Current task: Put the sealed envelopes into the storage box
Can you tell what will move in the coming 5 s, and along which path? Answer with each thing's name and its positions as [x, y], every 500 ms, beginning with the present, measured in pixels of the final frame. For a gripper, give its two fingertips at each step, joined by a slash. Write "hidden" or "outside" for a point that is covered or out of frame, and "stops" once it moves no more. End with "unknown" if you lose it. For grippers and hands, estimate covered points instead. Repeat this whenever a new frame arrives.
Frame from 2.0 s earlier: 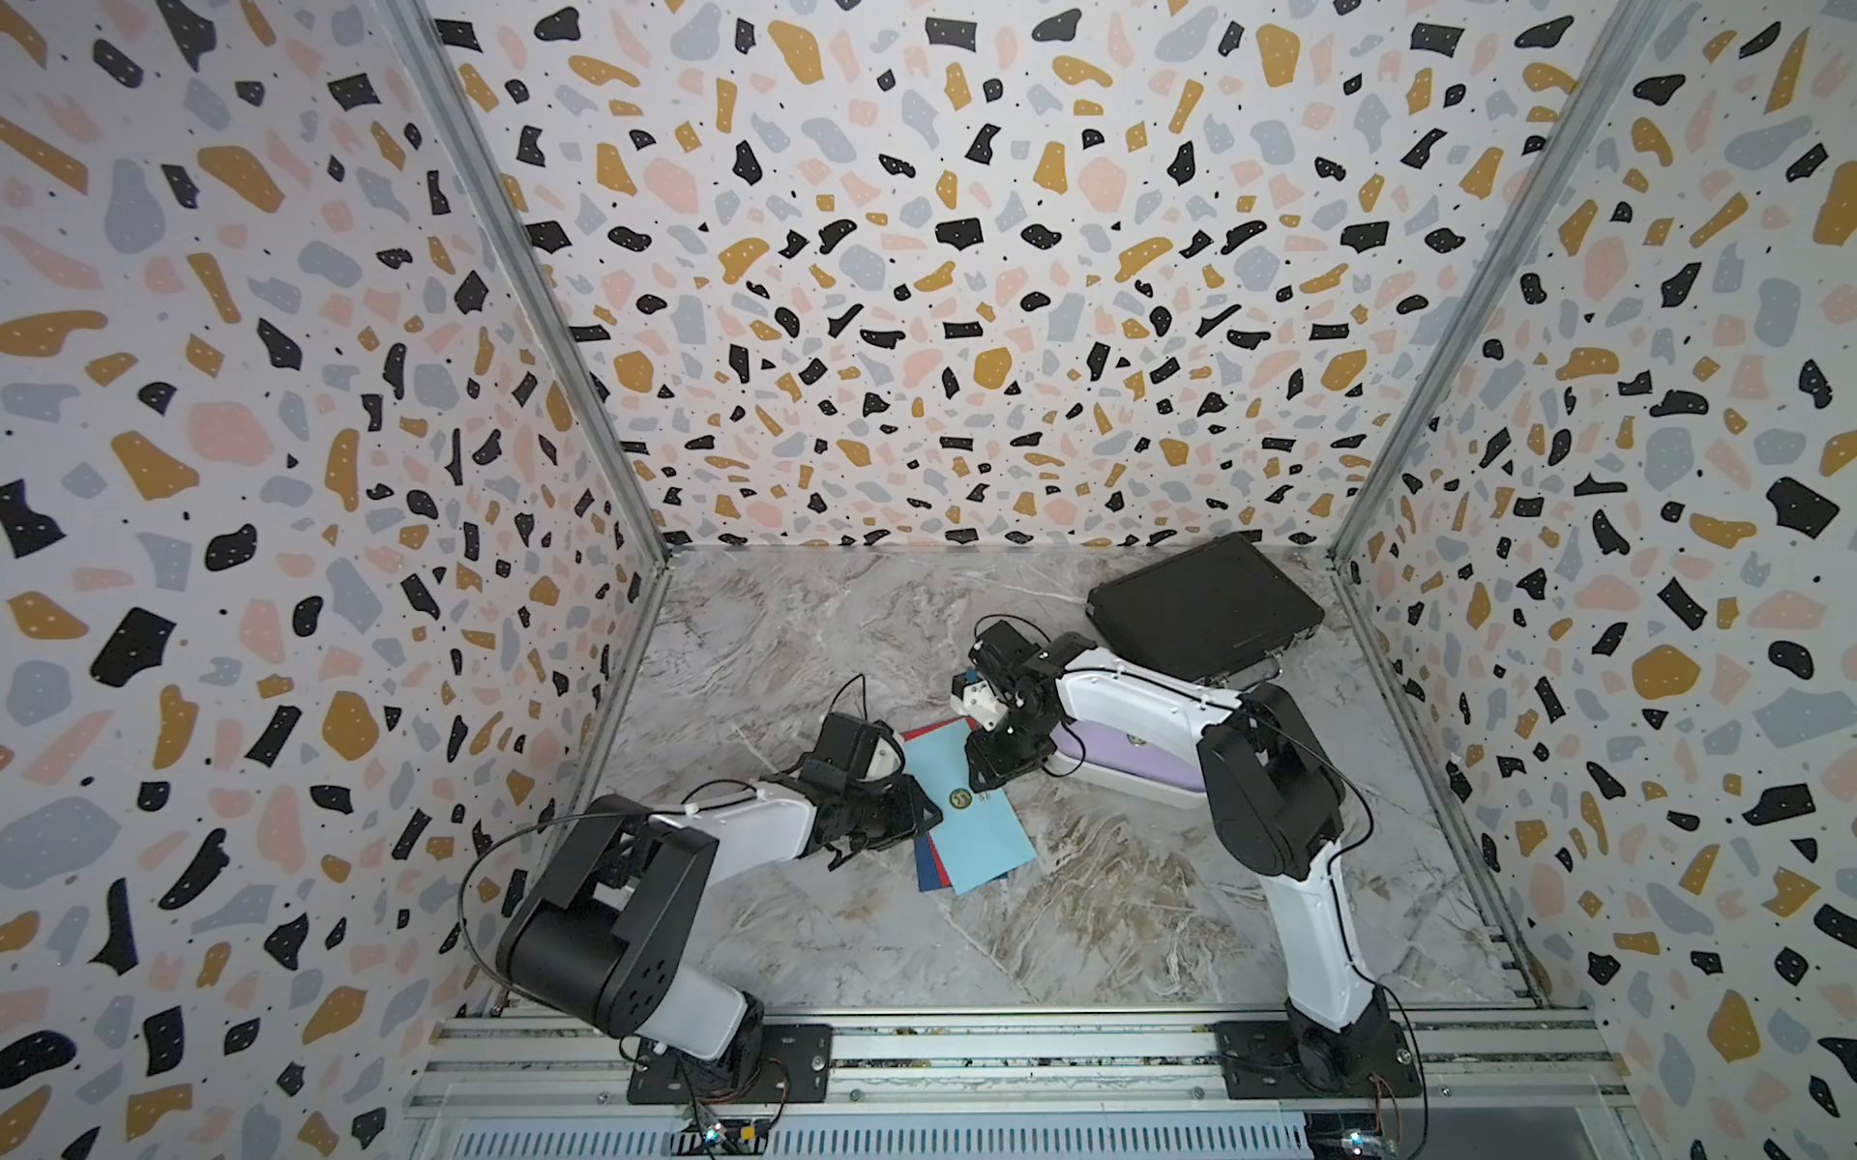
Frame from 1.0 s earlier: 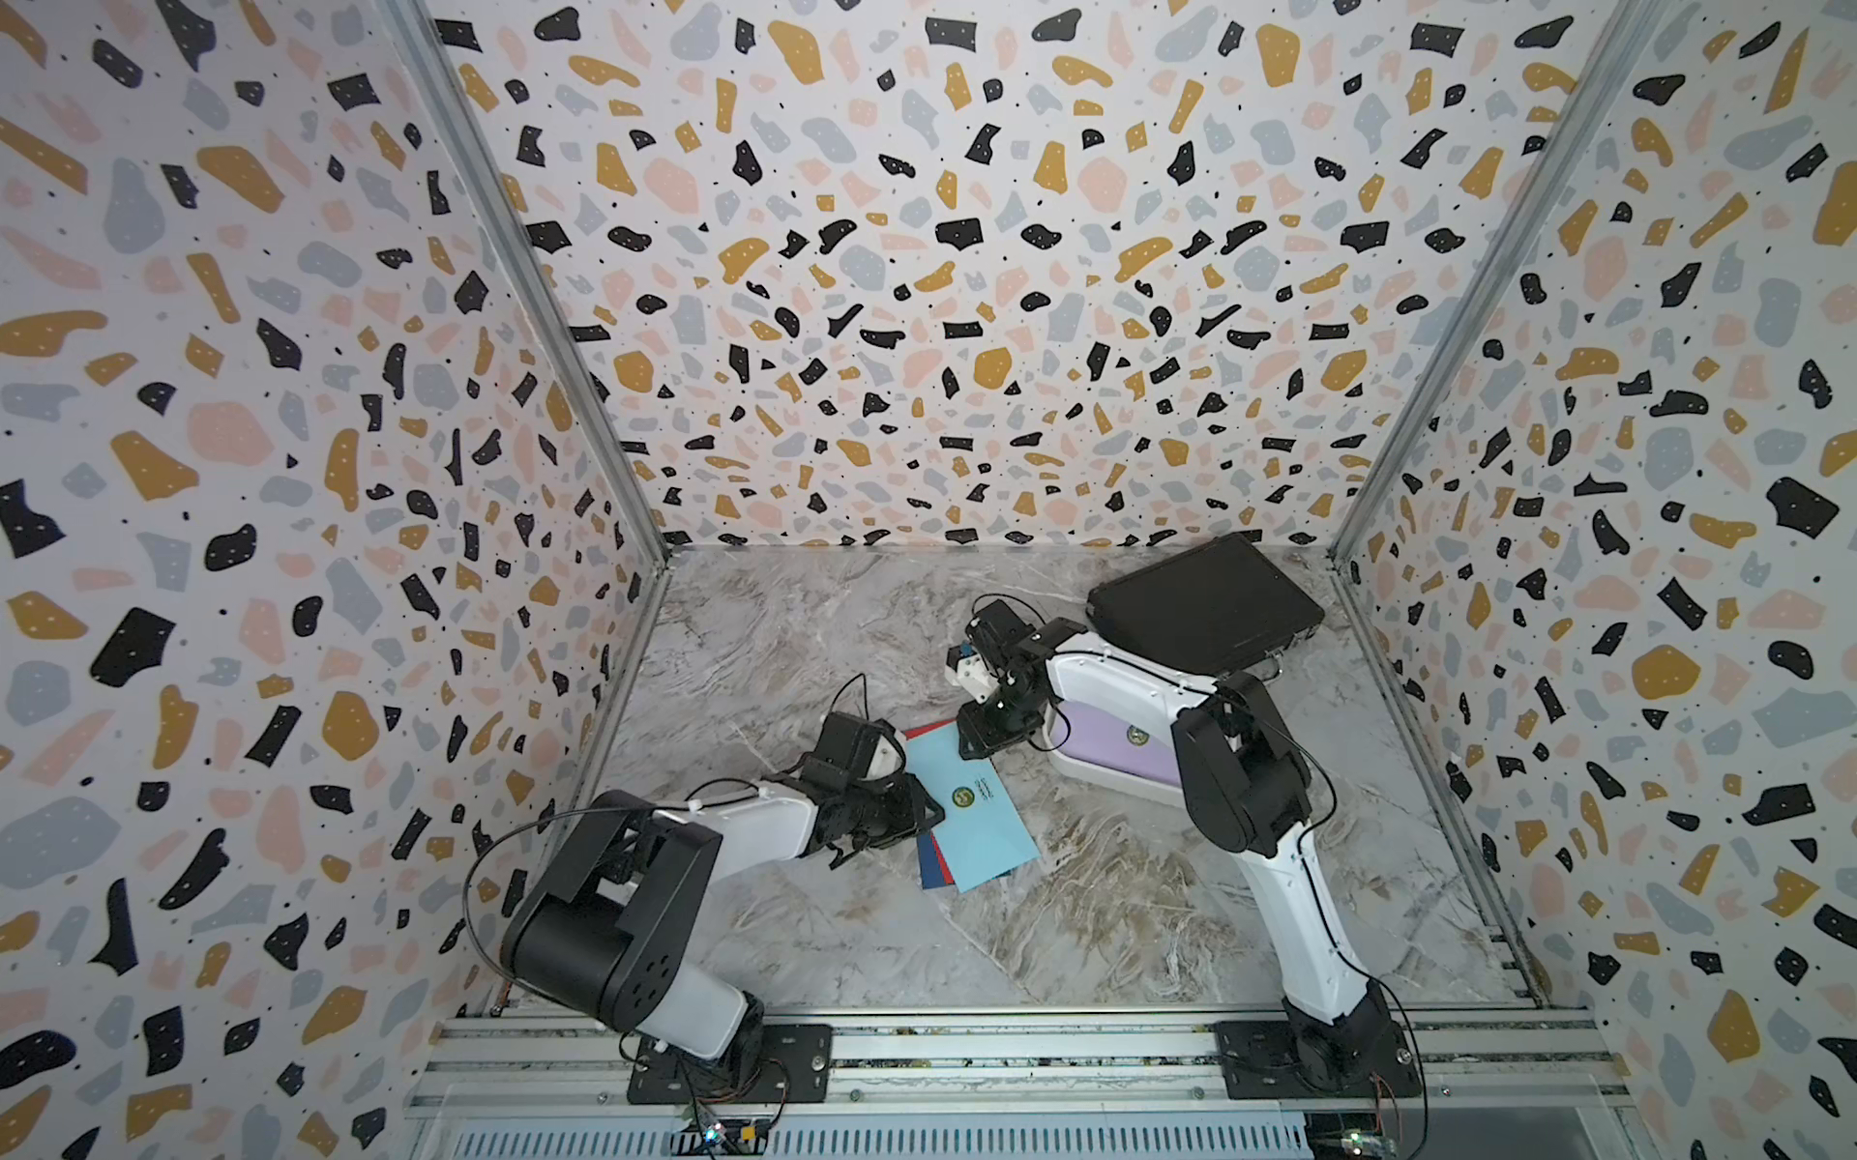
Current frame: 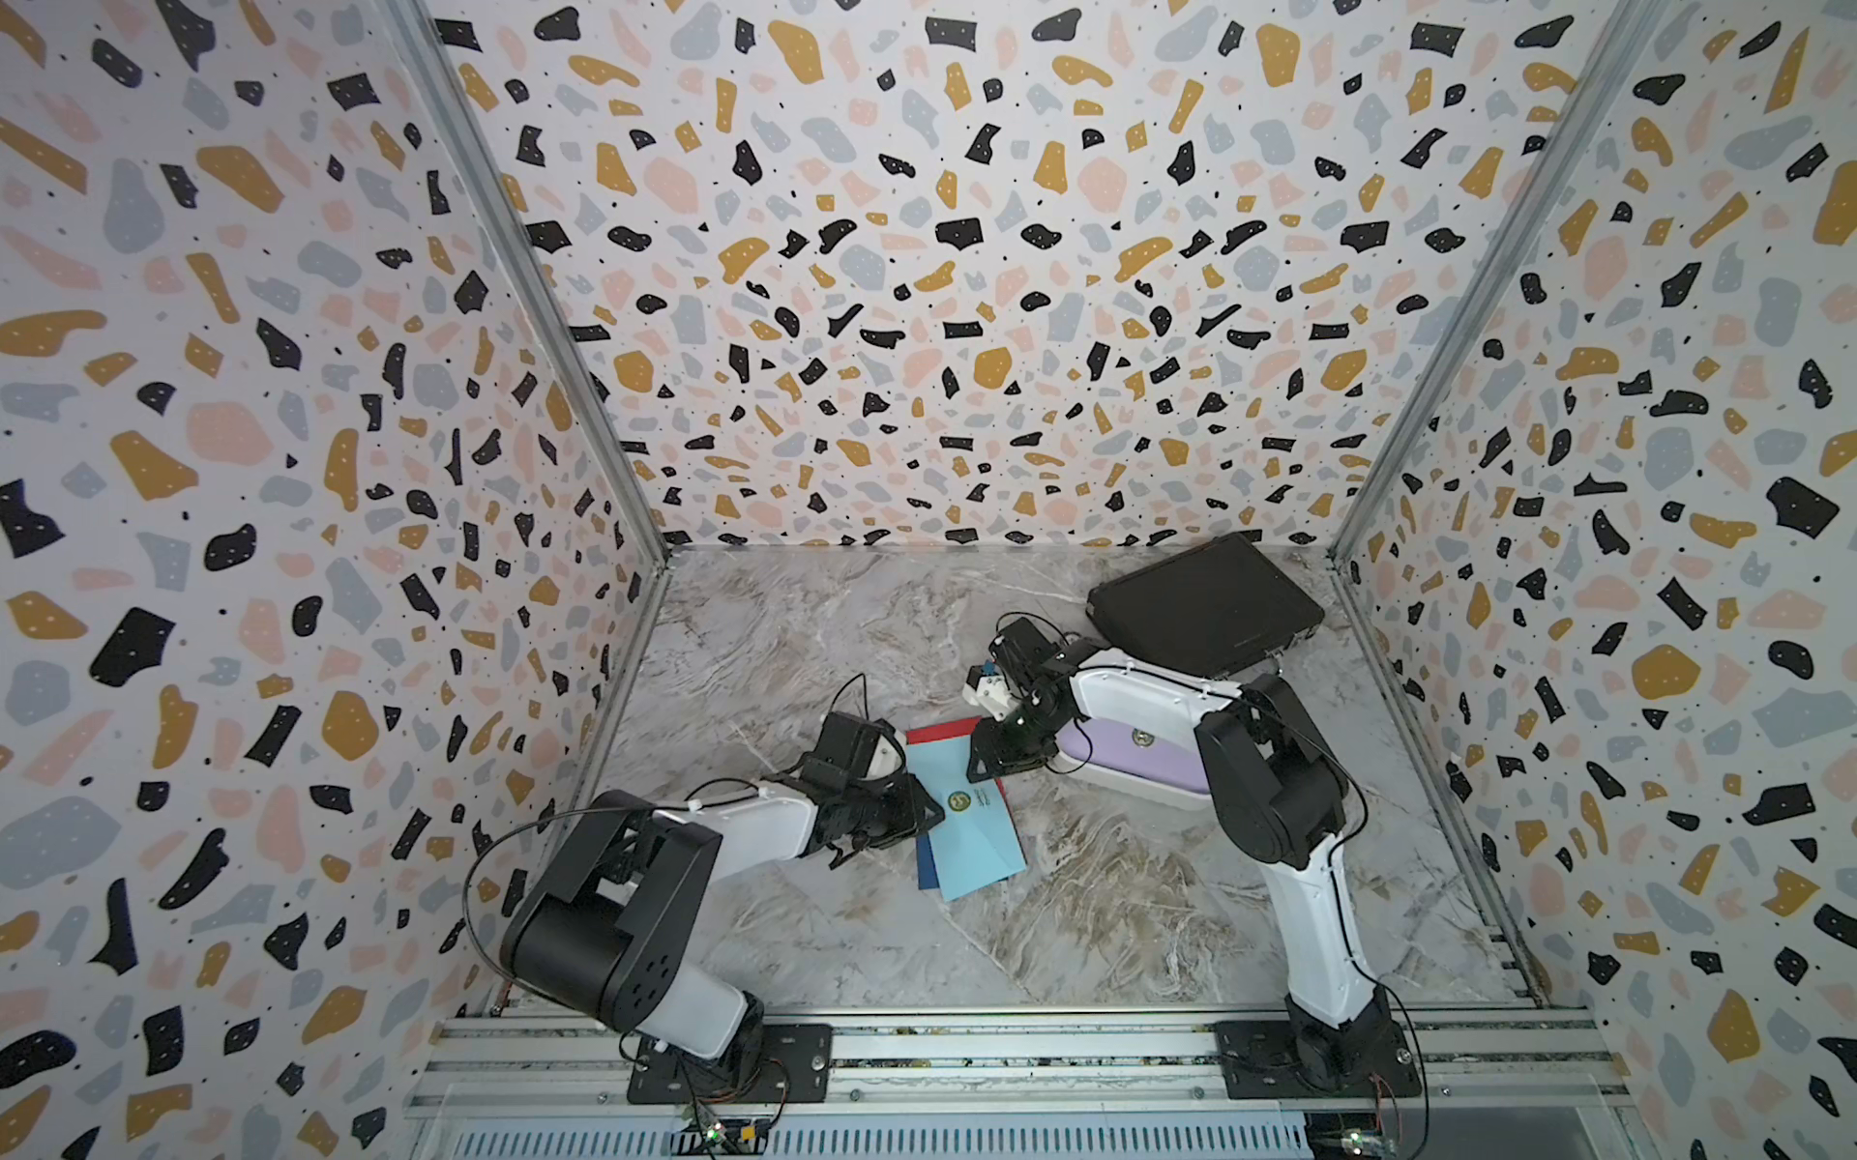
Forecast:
robot's right gripper: [968, 780]/[990, 775] [968, 773]/[994, 773] [972, 785]/[1000, 790] [965, 763]/[993, 772] [964, 780]/[989, 794] [967, 771]/[993, 786] [979, 788]/[1006, 802] [1008, 801]/[1039, 807] [1009, 834]/[1039, 841] [994, 818]/[1024, 827] [992, 803]/[1021, 811]

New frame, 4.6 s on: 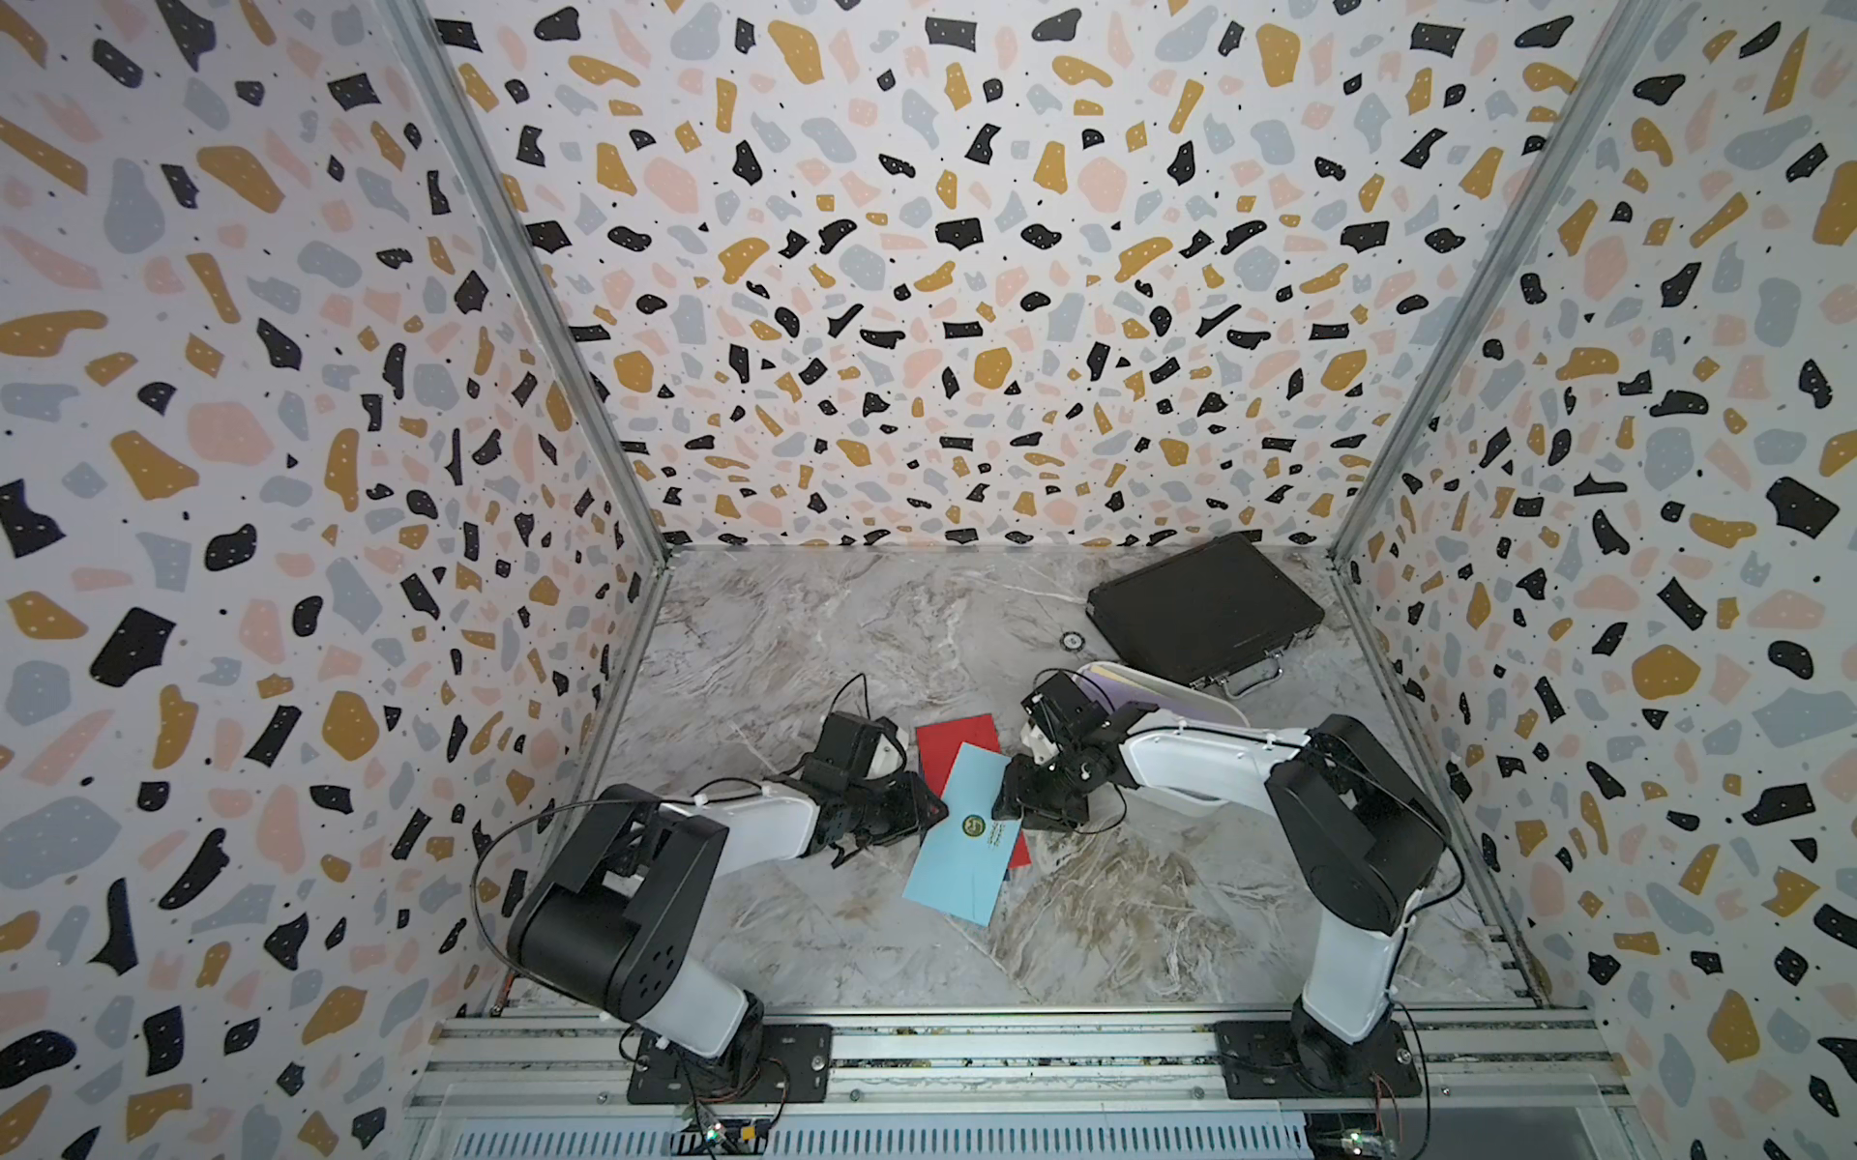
light blue envelope: [966, 832] [965, 822] [963, 812] [1029, 720] [1103, 683] [1156, 717] [1156, 730] stops
robot's left gripper: [930, 814]/[945, 808] [930, 814]/[945, 808] [930, 814]/[945, 808] [901, 824]/[933, 812] [856, 848]/[894, 833] [855, 855]/[893, 840] [857, 853]/[896, 839] [858, 853]/[896, 838] [889, 818]/[917, 808] [907, 805]/[928, 798] [910, 802]/[930, 795]
robot's right gripper: [993, 815]/[1023, 823] [987, 794]/[1017, 804] [973, 787]/[987, 794] [980, 762]/[981, 762] [1125, 679]/[1126, 679] [1159, 707]/[1159, 707] [1155, 730]/[1163, 713] [1161, 682]/[1175, 661] [1105, 677]/[1143, 670] [989, 787]/[1020, 783] [977, 783]/[1008, 780]

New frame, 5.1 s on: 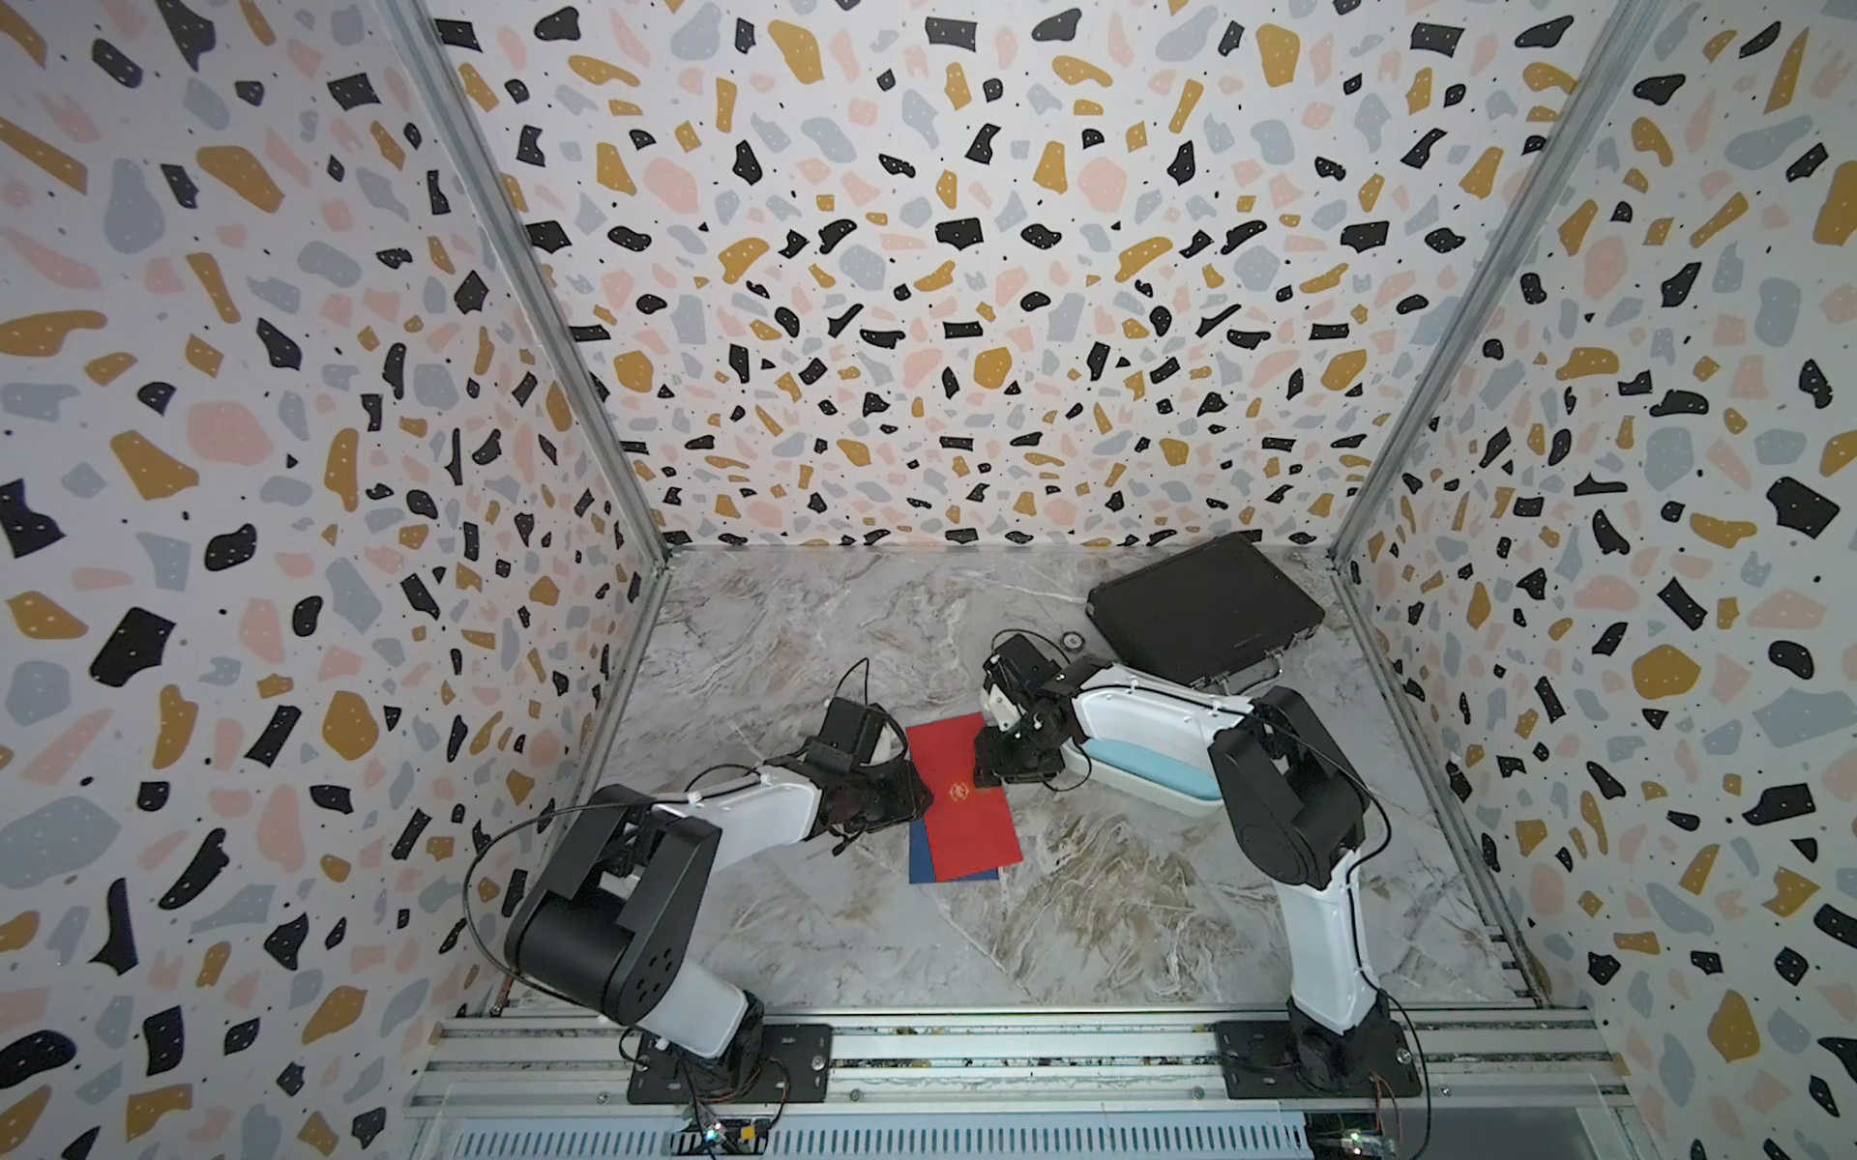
red envelope: [963, 797] [957, 797] [952, 787] [957, 767] [1067, 702] [1142, 702] [1155, 733] stops
robot's left gripper: [911, 801]/[931, 795] [913, 799]/[932, 793] [913, 799]/[932, 793] [899, 801]/[930, 791] [858, 801]/[896, 790] [852, 822]/[890, 812] [851, 824]/[889, 814] [851, 824]/[889, 814] [851, 826]/[890, 816] [851, 827]/[890, 818] [873, 810]/[907, 801]
robot's right gripper: [975, 783]/[1006, 780] [966, 786]/[994, 785] [954, 767]/[972, 769] [963, 760]/[964, 760] [1090, 663]/[1091, 662] [1175, 705]/[1175, 704] [1158, 727]/[1158, 727] [1157, 735]/[1164, 722] [1175, 721]/[1175, 719] [1186, 710]/[1200, 694] [1117, 695]/[1138, 691]

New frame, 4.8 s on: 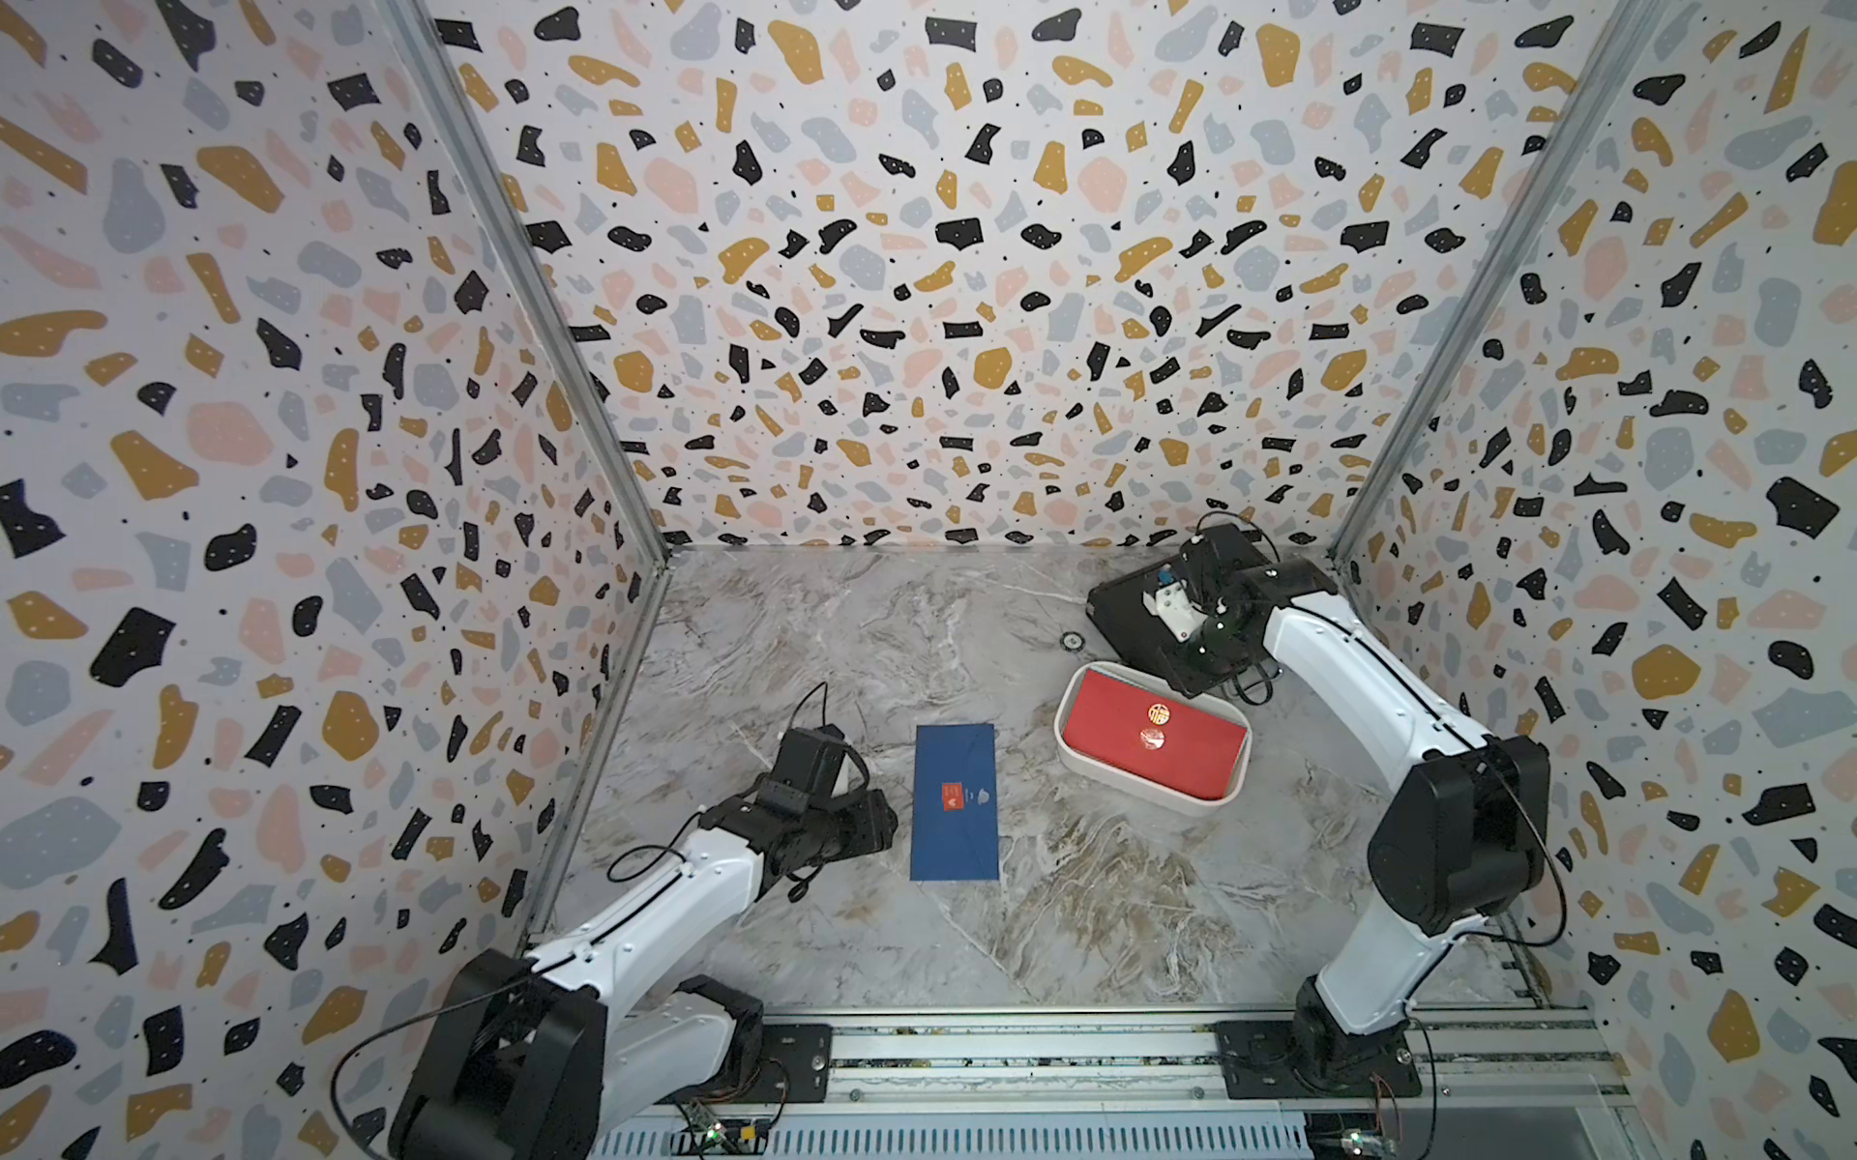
dark blue envelope: [955, 803] [955, 803] [955, 803] [955, 803] [954, 811] [957, 822] [953, 815] [951, 820] [979, 843] stops
robot's left gripper: [857, 827]/[896, 817] [892, 800]/[918, 793] [902, 797]/[924, 791] [907, 800]/[927, 793] [909, 822]/[928, 813] [947, 870]/[974, 863] [864, 787]/[900, 775] [864, 774]/[897, 762] [894, 843]/[922, 830] [885, 863]/[912, 853] [892, 855]/[918, 848]
robot's right gripper: [1170, 685]/[1191, 675] [1016, 766]/[1044, 761] [992, 794]/[1022, 792] [968, 786]/[999, 786] [951, 782]/[981, 782] [932, 771]/[961, 769] [1009, 776]/[1044, 776] [1013, 824]/[1050, 826] [1017, 824]/[1057, 824] [1029, 820]/[1073, 819] [1033, 834]/[1080, 833]

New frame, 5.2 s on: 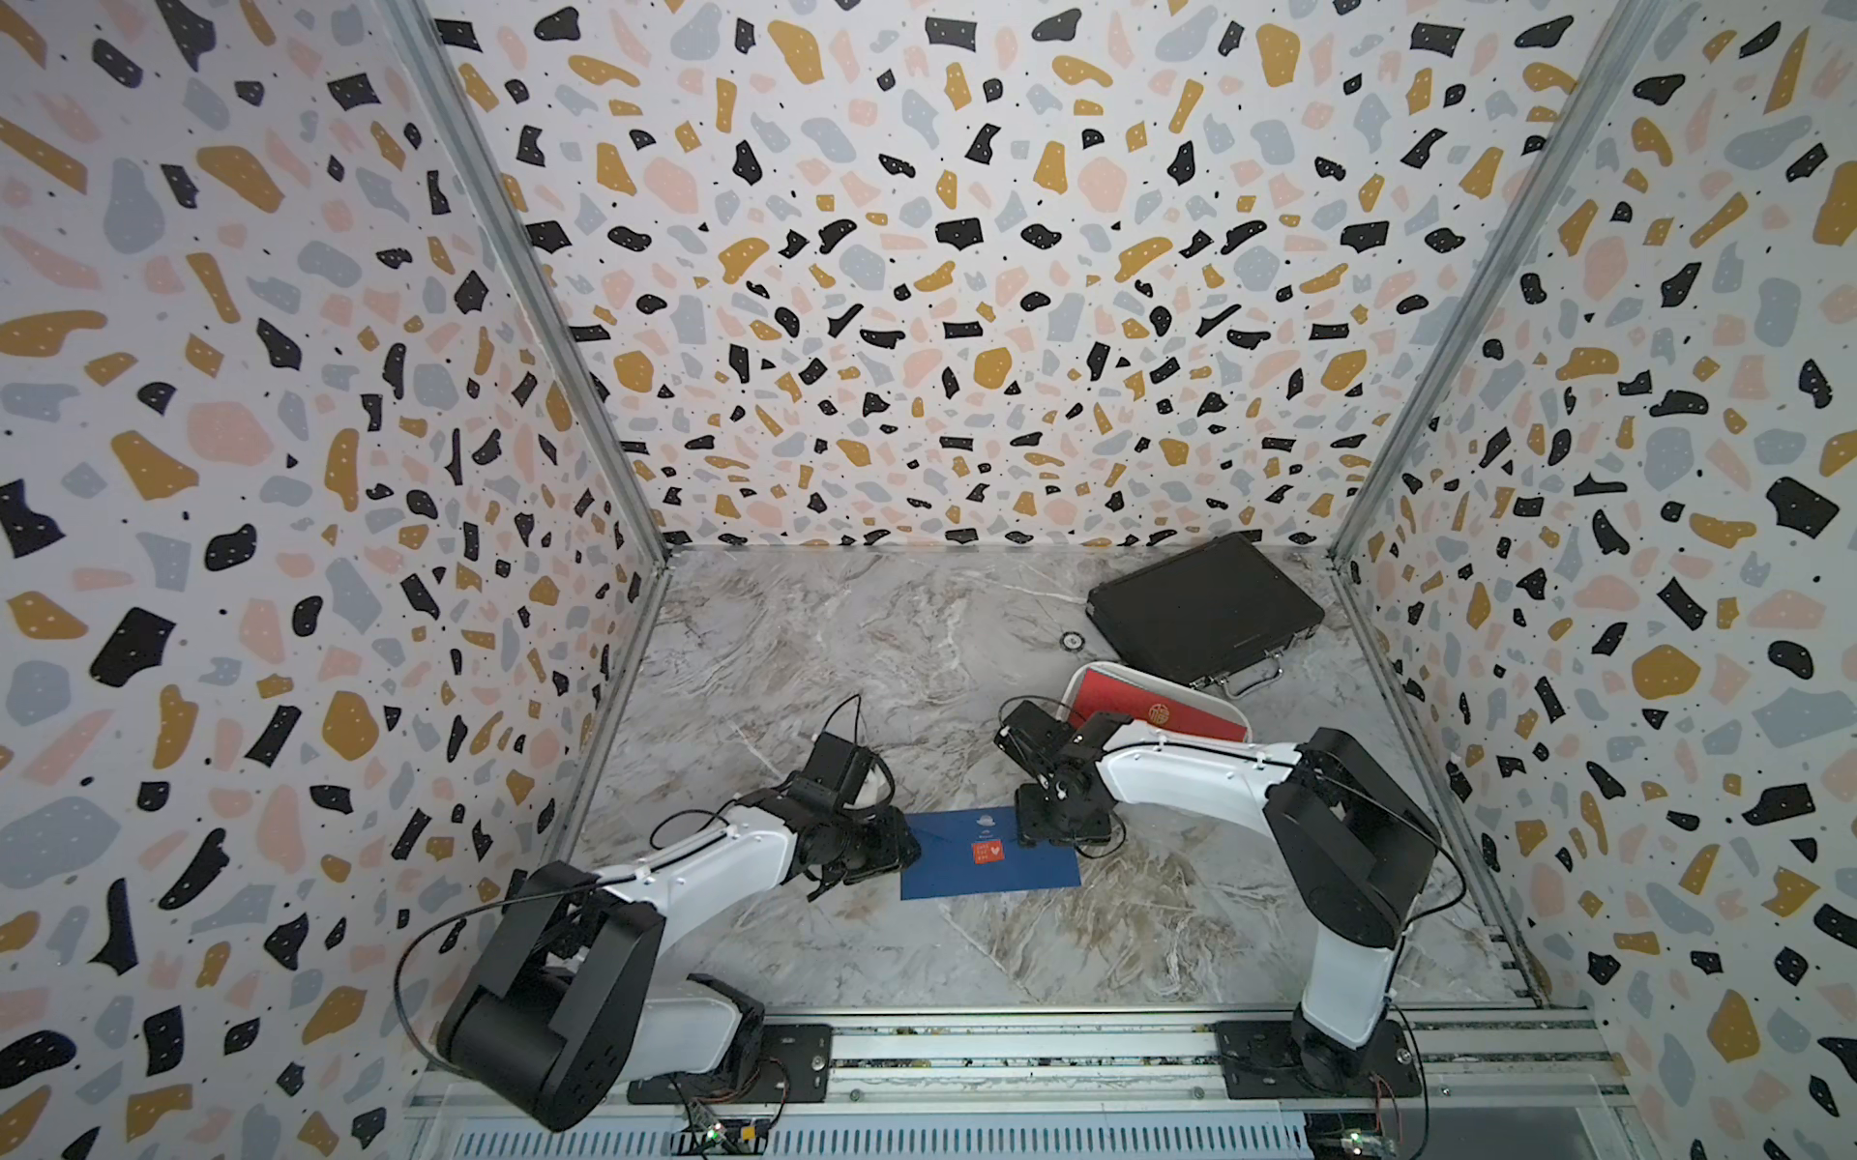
robot's left gripper: [893, 856]/[919, 848] [896, 855]/[920, 848] [899, 854]/[923, 847] [900, 853]/[924, 846] [900, 853]/[924, 846] [901, 853]/[925, 846] [898, 875]/[923, 869] [960, 924]/[980, 918] [969, 895]/[990, 890] [936, 864]/[960, 857] [925, 867]/[945, 860]
robot's right gripper: [1028, 837]/[1074, 837] [1038, 839]/[1085, 837] [1034, 843]/[1081, 840] [1026, 842]/[1071, 840] [1007, 840]/[1052, 842] [993, 836]/[1037, 842] [964, 801]/[1000, 785] [970, 801]/[999, 781] [976, 829]/[1001, 812] [1014, 880]/[1041, 871] [1002, 849]/[1035, 836]

